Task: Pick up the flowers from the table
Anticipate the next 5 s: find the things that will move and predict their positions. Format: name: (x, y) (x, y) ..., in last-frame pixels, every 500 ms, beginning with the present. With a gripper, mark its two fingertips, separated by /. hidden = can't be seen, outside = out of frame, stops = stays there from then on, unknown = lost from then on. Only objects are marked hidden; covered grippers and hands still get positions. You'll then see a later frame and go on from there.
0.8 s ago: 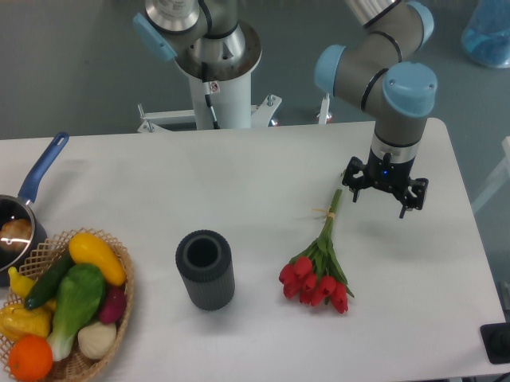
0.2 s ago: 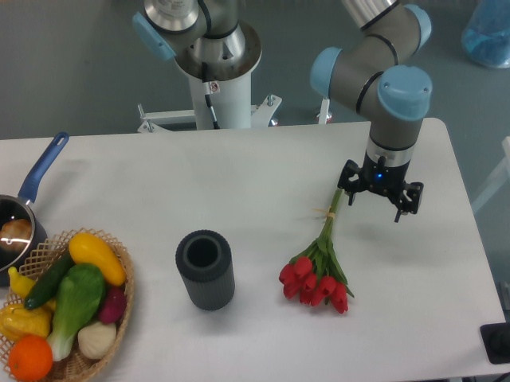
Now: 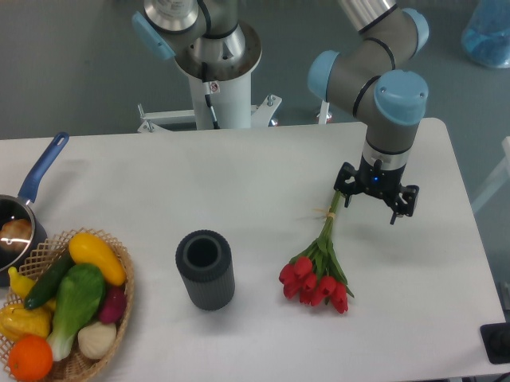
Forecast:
gripper: (390, 218)/(349, 203) (382, 218)/(343, 202) (358, 222)/(320, 205) (357, 228)/(319, 210) (353, 234)/(316, 216) (349, 236)/(313, 218) (344, 234)/(310, 217) (338, 236)/(308, 220) (334, 234)/(312, 222) (336, 232)/(321, 225) (333, 231)/(324, 226)

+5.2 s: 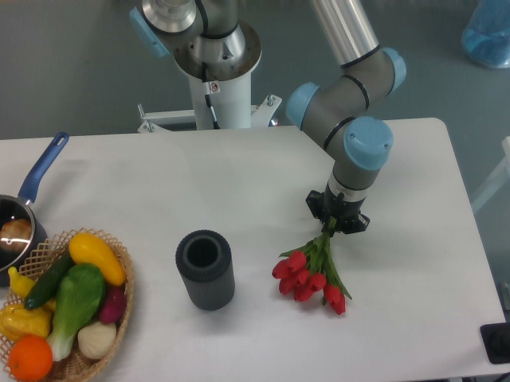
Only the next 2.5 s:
bouquet of red tulips: (317, 264) (324, 267) (335, 278) (364, 293) (401, 262) (438, 231)
gripper: (334, 231)/(324, 227) (342, 233)/(333, 228) (353, 241)/(343, 237) (373, 258)/(360, 254) (418, 217)/(403, 214) (426, 209)/(410, 207)

